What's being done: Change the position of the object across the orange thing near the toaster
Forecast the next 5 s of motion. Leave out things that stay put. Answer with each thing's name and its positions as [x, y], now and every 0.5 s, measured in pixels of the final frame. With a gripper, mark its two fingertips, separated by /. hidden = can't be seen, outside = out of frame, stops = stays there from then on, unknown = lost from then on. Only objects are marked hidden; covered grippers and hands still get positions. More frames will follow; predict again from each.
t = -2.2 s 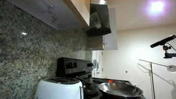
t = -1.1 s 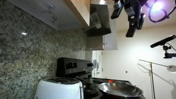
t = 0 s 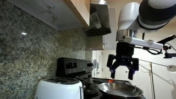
gripper: [129, 79]/[113, 78] [129, 81]/[113, 80] [128, 87]/[111, 87] [135, 98]/outside outside outside outside outside outside outside outside

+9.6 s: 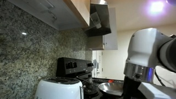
green dish towel: hidden [129, 97] [129, 96] [129, 95] [129, 94] [127, 88] [135, 88] [138, 93] [137, 93] [123, 82] [121, 86]
gripper: outside outside outside outside [129, 97]/[127, 97] [125, 81]/[124, 81] [130, 77]/[130, 77] [139, 94]/[138, 95] outside [120, 70]/[119, 70] [120, 78]/[119, 78]

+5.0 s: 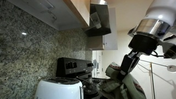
green dish towel: [121, 86] [120, 92] [120, 94] [118, 94] [105, 94] [97, 93] [97, 93] hidden hidden hidden hidden
gripper: [120, 78]/[119, 78] [123, 91]/[122, 92] outside outside outside [99, 95]/[97, 96] outside outside outside outside [110, 96]/outside

